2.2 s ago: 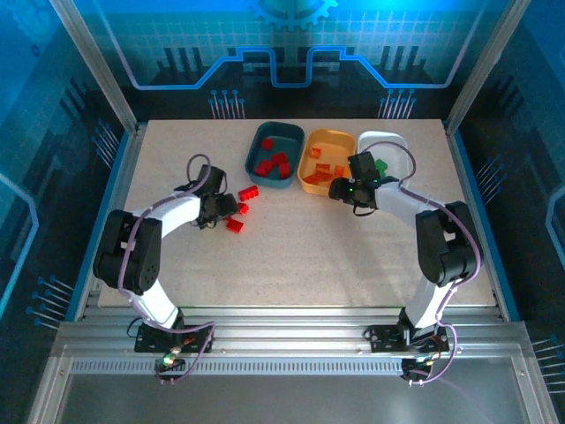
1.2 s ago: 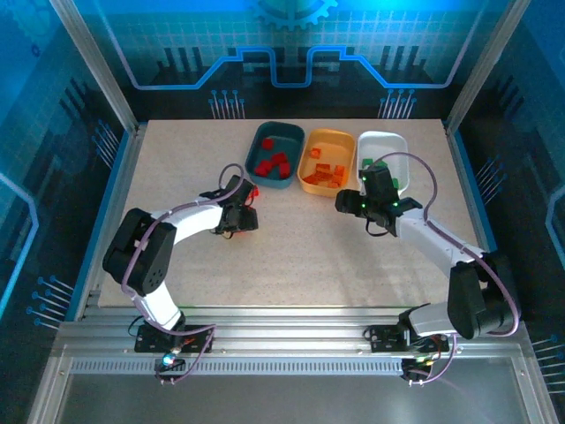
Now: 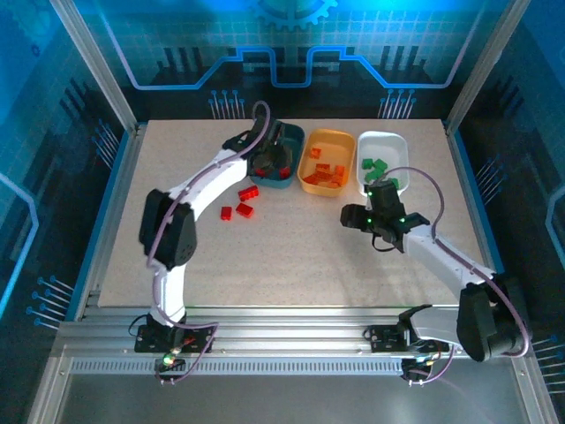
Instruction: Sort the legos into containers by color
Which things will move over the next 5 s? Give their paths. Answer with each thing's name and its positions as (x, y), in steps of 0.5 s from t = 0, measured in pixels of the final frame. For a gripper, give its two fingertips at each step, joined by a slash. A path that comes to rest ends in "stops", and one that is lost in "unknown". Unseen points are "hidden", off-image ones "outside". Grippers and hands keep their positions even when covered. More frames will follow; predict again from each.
red lego brick: (245, 210) (245, 210) (245, 210) (245, 210) (245, 210) hidden hidden hidden (274, 168) stops
robot's left gripper: (269, 159)/(283, 158) (265, 156)/(292, 153) (229, 210)/(257, 210) (235, 197)/(257, 199) (241, 208)/(259, 210) (248, 211)/(261, 213) (268, 158)/(282, 159) (262, 154)/(290, 153) (234, 184)/(260, 183) (237, 185)/(262, 187) (248, 198)/(268, 201)
robot's right gripper: (346, 214)/(366, 218) (352, 215)/(372, 219) (349, 220)/(370, 224) (344, 223)/(365, 227) (342, 223)/(363, 226) (324, 225)/(342, 228) (327, 223)/(346, 226) (342, 221)/(362, 224) (338, 224)/(358, 226) stops

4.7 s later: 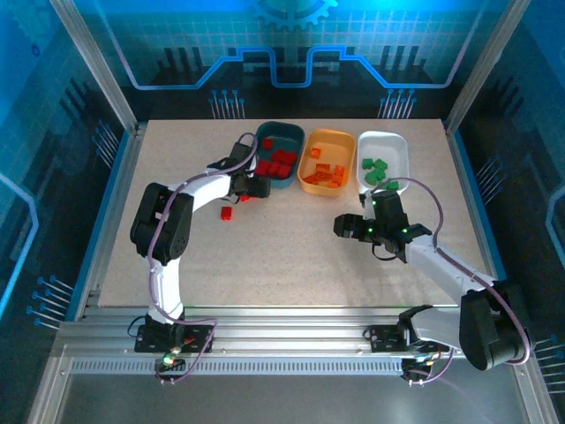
long red lego brick: (249, 193) hidden hidden hidden hidden (286, 163) stops
small red lego brick: (226, 213) hidden hidden (226, 213) (226, 213) hidden (226, 213) (242, 187) (255, 176) (267, 169) (278, 162)
robot's left gripper: (240, 187)/(264, 190) (250, 200)/(266, 202) (252, 203)/(259, 204) (267, 168)/(274, 169) (259, 151)/(285, 152) (210, 216)/(237, 210) (218, 215)/(233, 212) (233, 201)/(242, 199) (269, 152)/(276, 149) (268, 148)/(294, 142) (224, 156)/(257, 156)
robot's right gripper: (337, 225)/(356, 227) (337, 224)/(356, 227) (339, 225)/(358, 228) (338, 227)/(358, 230) (340, 222)/(360, 224) (330, 229)/(349, 230) (325, 230)/(344, 231) (326, 229)/(346, 229) (337, 224)/(357, 226) (343, 224)/(364, 227) (328, 199)/(360, 193)

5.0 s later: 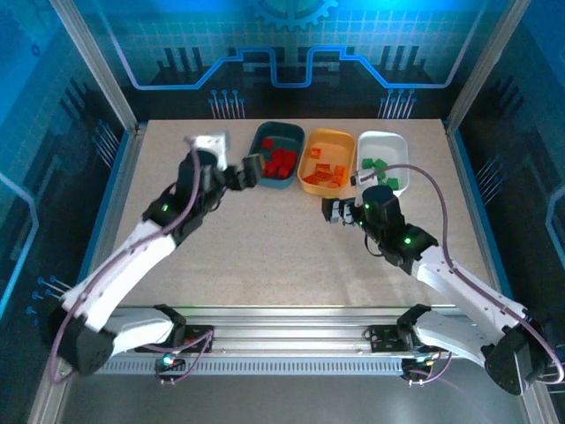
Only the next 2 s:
robot's left gripper: (222, 158)/(255, 157) (174, 210)/(207, 208) (176, 204)/(206, 202) (183, 197)/(211, 196) (184, 197)/(213, 196)
robot's right gripper: (329, 198)/(361, 192) (367, 197)/(399, 191) (360, 208)/(388, 201) (362, 198)/(391, 192) (362, 199)/(391, 192)

